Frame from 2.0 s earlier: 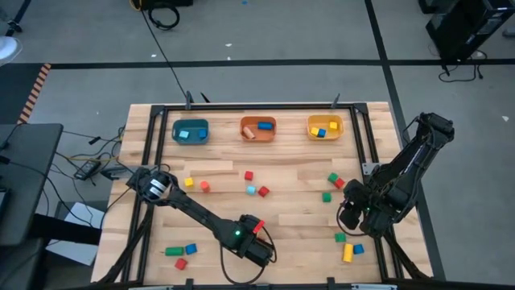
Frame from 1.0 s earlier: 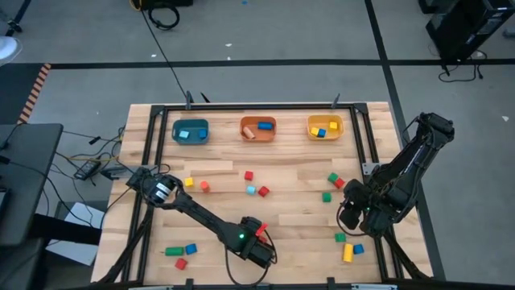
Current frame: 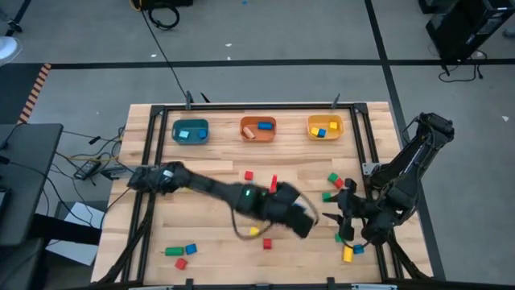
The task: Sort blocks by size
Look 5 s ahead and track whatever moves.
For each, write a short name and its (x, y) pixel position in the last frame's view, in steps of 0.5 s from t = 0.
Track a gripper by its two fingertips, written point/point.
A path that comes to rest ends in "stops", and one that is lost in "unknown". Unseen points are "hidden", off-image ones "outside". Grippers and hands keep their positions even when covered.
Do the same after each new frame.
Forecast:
blue cube: (299, 209) hidden (334, 184) (334, 187) (333, 186) (333, 187) (332, 188) (332, 190) (332, 176) (332, 158) (332, 147)
robot's left gripper: (296, 208)/(303, 213) (316, 190)/(321, 194) (333, 190)/(336, 190) (333, 193)/(335, 193) (333, 191)/(335, 191) (331, 192)/(334, 193) (333, 193)/(335, 194) (332, 192)/(335, 193) (330, 184)/(335, 186) (327, 159)/(330, 160) (305, 111)/(307, 112)
robot's right gripper: (323, 214)/(325, 202) (336, 211)/(338, 198) (338, 206)/(340, 194) (331, 196)/(336, 180) (328, 196)/(332, 181) (328, 193)/(331, 183) (328, 194)/(330, 185) (328, 196)/(330, 187) (329, 190)/(331, 182) (329, 168)/(334, 161) (320, 146)/(326, 143)

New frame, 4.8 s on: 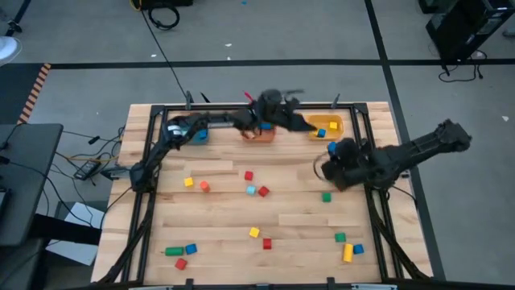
blue cube: (332, 147) hidden hidden hidden hidden (318, 126) stops
robot's left gripper: (315, 129)/(318, 129) (284, 97)/(287, 99) (264, 95)/(268, 101) (252, 99)/(257, 105) (237, 113)/(243, 120) (235, 141)/(240, 149) (238, 152)/(242, 161) (237, 152)/(242, 160) (236, 157)/(241, 166) (218, 171)/(223, 180) (208, 179)/(211, 188)
robot's right gripper: (329, 152)/(335, 148) (316, 133)/(322, 131) (316, 129)/(323, 129) (315, 124)/(325, 124) (318, 135)/(327, 133) (322, 168)/(330, 162) (329, 183)/(336, 176) (336, 186)/(342, 179) (332, 190)/(338, 183) stops

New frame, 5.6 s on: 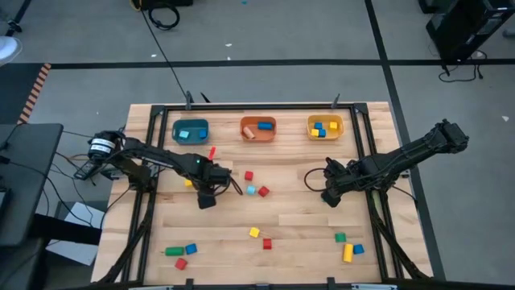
orange cylinder: hidden hidden (241, 154) hidden (266, 128) (268, 128) (266, 130) stops
robot's left gripper: (206, 184)/(208, 192) (210, 185)/(212, 192) (239, 150)/(241, 157) (258, 125)/(261, 129) (263, 123)/(267, 127) (260, 118)/(265, 123) (248, 108)/(253, 114) (229, 138)/(235, 143) (236, 181)/(240, 186) (249, 199)/(251, 206) (253, 207)/(255, 219)
robot's right gripper: (329, 190)/(334, 183) (328, 190)/(334, 183) (325, 188)/(331, 182) (316, 183)/(323, 178) (316, 181)/(323, 178) (315, 181)/(322, 178) (315, 181)/(321, 177) (315, 186)/(320, 181) stops

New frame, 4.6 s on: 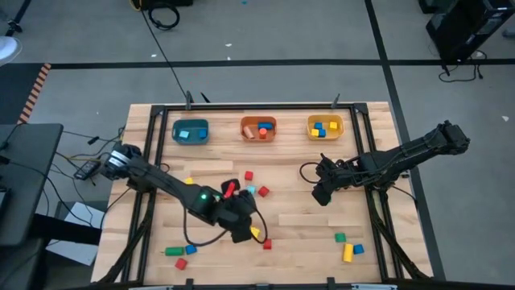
red cube: (267, 243) (267, 243) (267, 243) (267, 243) hidden hidden hidden hidden (282, 193) (267, 186) (242, 172)
robot's left gripper: (250, 204)/(252, 211) (254, 208)/(257, 222) (263, 221)/(260, 239) (268, 227)/(264, 243) (274, 234)/(264, 246) (273, 239)/(262, 245) (273, 243)/(263, 248) (275, 238)/(270, 243) (292, 200)/(290, 208) (266, 195)/(268, 202) (222, 165)/(225, 171)
robot's right gripper: (314, 189)/(319, 183) (314, 189)/(319, 183) (314, 190)/(319, 183) (315, 192)/(319, 186) (314, 192)/(319, 186) (314, 194)/(318, 188) (314, 194)/(319, 188) (314, 194)/(319, 188) (314, 195)/(319, 189) (312, 188)/(317, 182) (308, 171)/(315, 167)

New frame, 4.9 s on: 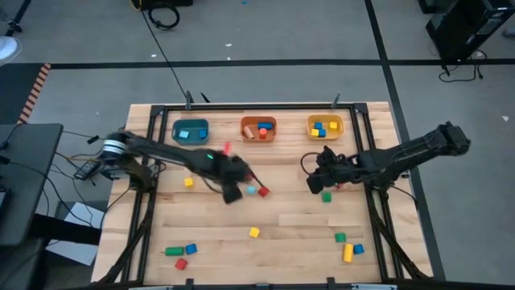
red cube: (248, 176) (220, 156) (192, 135) (193, 136) (193, 136) (193, 136) hidden hidden (193, 136) hidden hidden
robot's left gripper: (231, 174)/(234, 181) (190, 134)/(195, 137) (185, 124)/(193, 127) (188, 114)/(196, 118) (212, 110)/(219, 116) (223, 117)/(229, 124) (227, 115)/(233, 122) (228, 114)/(234, 122) (230, 109)/(237, 117) (232, 111)/(238, 119) (231, 122)/(237, 129)
robot's right gripper: (309, 175)/(316, 170) (301, 157)/(308, 155) (300, 157)/(307, 155) (300, 158)/(307, 156) (310, 162)/(318, 158) (327, 173)/(339, 165) (331, 183)/(339, 172) (330, 183)/(334, 178) (316, 146)/(321, 143) (321, 130)/(327, 127) (320, 129)/(328, 122)

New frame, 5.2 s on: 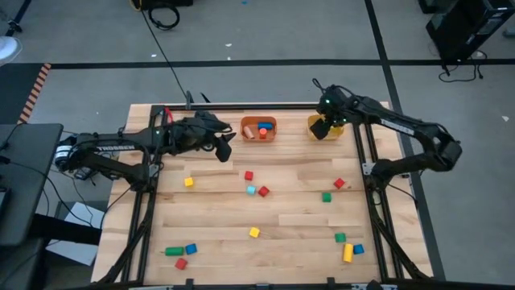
red cube: (249, 176) (249, 176) (249, 176) (249, 176) hidden hidden hidden hidden (336, 132) hidden (333, 133)
robot's left gripper: (230, 126)/(236, 133) (233, 139)/(237, 148) (222, 154)/(224, 163) (211, 165)/(212, 174) (212, 159)/(214, 168) (213, 152)/(216, 161) (215, 149)/(217, 158) (216, 146)/(219, 155) (217, 145)/(219, 153) (216, 138)/(219, 146) (209, 157)/(215, 162)
robot's right gripper: (317, 126)/(325, 119) (292, 142)/(297, 131) (259, 174)/(264, 159) (241, 181)/(246, 167) (249, 181)/(251, 172) (260, 172)/(261, 166) (308, 132)/(312, 127) (328, 133)/(335, 130) (324, 133)/(332, 129) (315, 140)/(317, 139) (308, 163)/(309, 163)

